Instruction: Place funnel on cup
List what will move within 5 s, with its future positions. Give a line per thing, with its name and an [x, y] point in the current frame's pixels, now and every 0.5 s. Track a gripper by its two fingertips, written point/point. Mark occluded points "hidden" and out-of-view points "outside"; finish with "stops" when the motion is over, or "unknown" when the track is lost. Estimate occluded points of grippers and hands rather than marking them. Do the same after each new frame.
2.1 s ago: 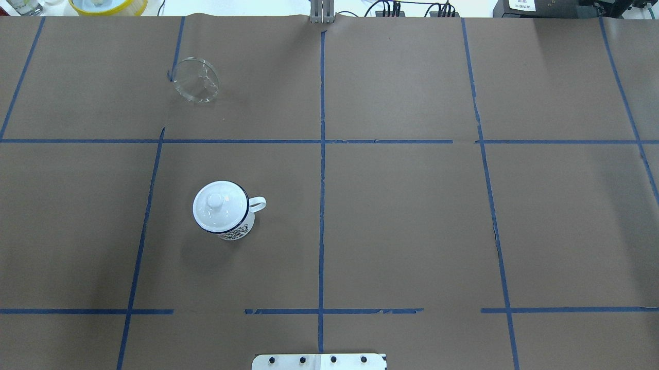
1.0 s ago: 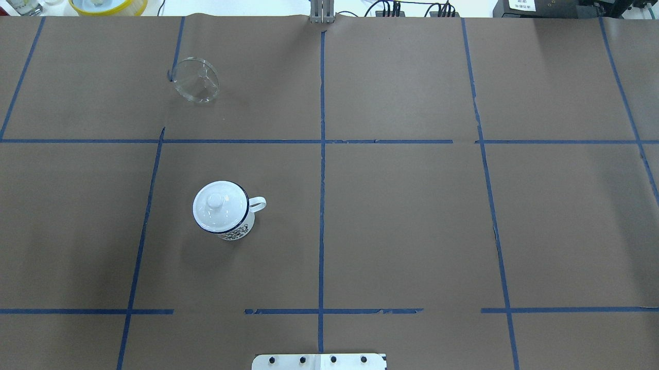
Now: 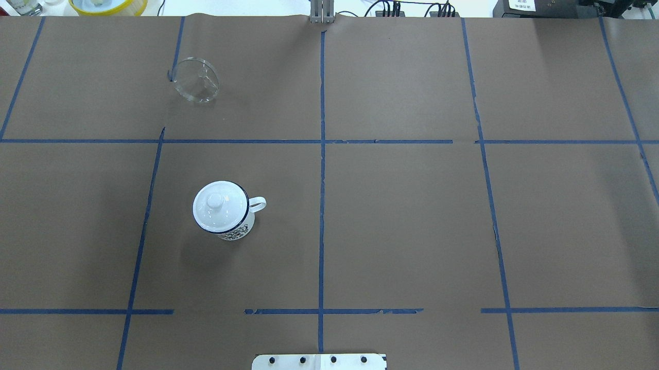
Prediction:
robot's left gripper: outside outside/[22, 48] [49, 68]/[94, 68] [145, 153]/[190, 147] [185, 197]/[231, 189] [188, 200]/[232, 193] [194, 196]/[233, 190] [194, 196]/[233, 190] [198, 197]/[234, 191] [209, 197]/[227, 194] [210, 197]/[226, 195]

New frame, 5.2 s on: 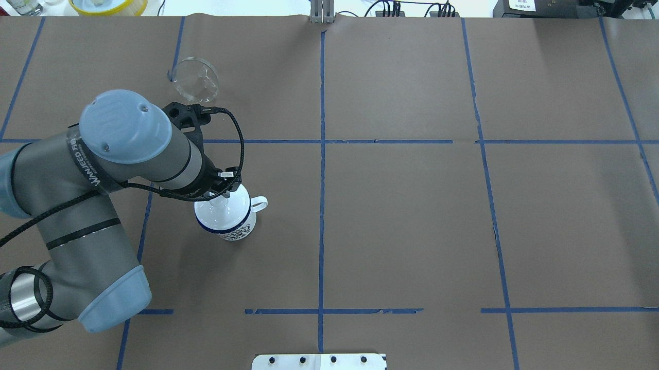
white round lid with knob: [221, 205] [196, 194] [139, 214] [146, 230] [159, 242] stops
robot's left gripper: [209, 195]/[226, 193] [186, 182]/[203, 179] [118, 206]/[134, 206] [131, 224]/[145, 223] [147, 235]/[161, 235] [148, 239]/[162, 238] [146, 235]/[169, 234] [120, 186]/[159, 177] [144, 127]/[170, 96] [190, 101]/[200, 64] [193, 95]/[196, 58]

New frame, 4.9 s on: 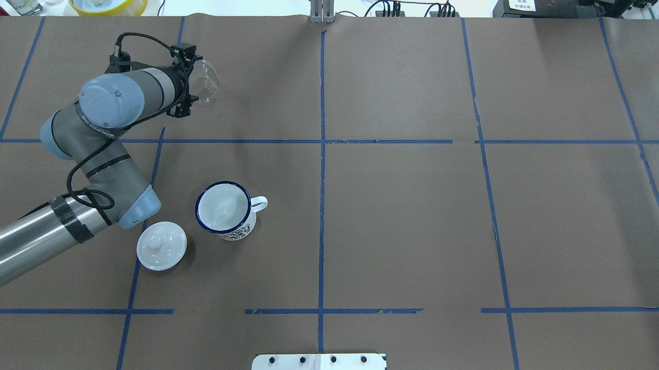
clear glass funnel: [196, 80] [196, 80] [196, 80] [196, 80] [195, 78] [194, 74] [195, 47] [197, 50] [178, 106] [198, 191] [212, 212]
robot's left gripper: [194, 96]/[198, 59] [189, 88]/[191, 53] [193, 82]/[195, 51] [192, 73]/[193, 52] [194, 70]/[195, 52] [196, 57]/[196, 56] [196, 15]/[195, 14] [208, 15]/[208, 13] [195, 76]/[196, 74] [229, 184]/[231, 183] [236, 200]/[238, 199]

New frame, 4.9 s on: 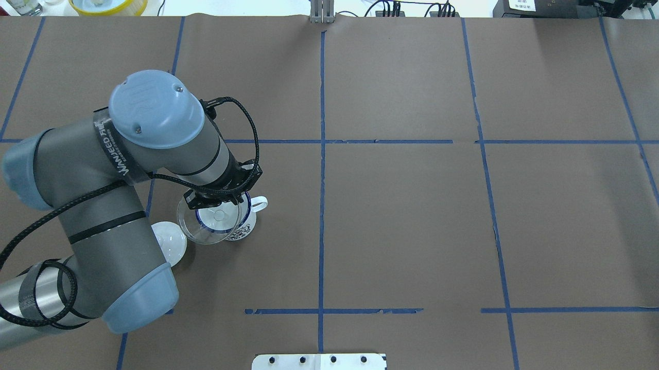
robot's left gripper: [236, 199]/[238, 198] [240, 198]/[242, 198] [241, 198]/[243, 197] [240, 198]/[244, 197] [220, 199]/[258, 184] [179, 151]/[224, 139] [39, 98]/[87, 103] outside outside outside outside

